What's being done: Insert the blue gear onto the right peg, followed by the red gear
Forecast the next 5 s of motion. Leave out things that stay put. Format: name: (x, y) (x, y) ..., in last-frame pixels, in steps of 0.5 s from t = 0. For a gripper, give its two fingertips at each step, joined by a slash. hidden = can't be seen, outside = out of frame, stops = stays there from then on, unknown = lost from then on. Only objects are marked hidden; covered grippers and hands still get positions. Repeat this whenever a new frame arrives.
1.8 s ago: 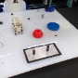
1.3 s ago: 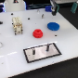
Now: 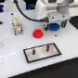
blue gear: (53, 26) (54, 26) (55, 26) (56, 25) (56, 26) (56, 30) (55, 34) (52, 40) (50, 45) (50, 45) (49, 45)
robot gripper: (47, 30)/(63, 27) (49, 29)/(62, 27) (50, 29)/(61, 27) (50, 29)/(62, 27) (50, 30)/(63, 27) (49, 33)/(64, 31) (47, 38)/(63, 35) (45, 44)/(60, 41) (42, 49)/(59, 46) (42, 49)/(58, 46) (41, 49)/(58, 46)

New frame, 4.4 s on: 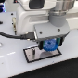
blue gear: (50, 45) (49, 45) (49, 47) (48, 49) stops
red gear: hidden hidden hidden hidden hidden hidden (38, 34) (38, 34) (38, 34) (39, 32) (41, 29)
robot gripper: (42, 49)/(59, 46) (41, 49)/(58, 46) (41, 51)/(57, 48) (38, 53)/(58, 50) (35, 48)/(57, 44) (33, 41)/(54, 37) (31, 34)/(51, 30) (29, 34)/(49, 31) (29, 36)/(48, 33) (32, 35)/(48, 32) (35, 33)/(48, 30)

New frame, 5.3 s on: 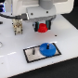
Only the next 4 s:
red gear: (43, 28) (46, 28) (49, 30) (51, 37) (52, 39) (51, 41) (51, 42) (49, 45) (49, 47)
robot gripper: (37, 31)/(48, 29) (40, 31)/(52, 29) (43, 34)/(55, 32) (45, 41)/(57, 39) (45, 44)/(58, 41) (45, 45)/(57, 42) (44, 46)/(57, 44) (43, 48)/(55, 46) (40, 51)/(56, 48)

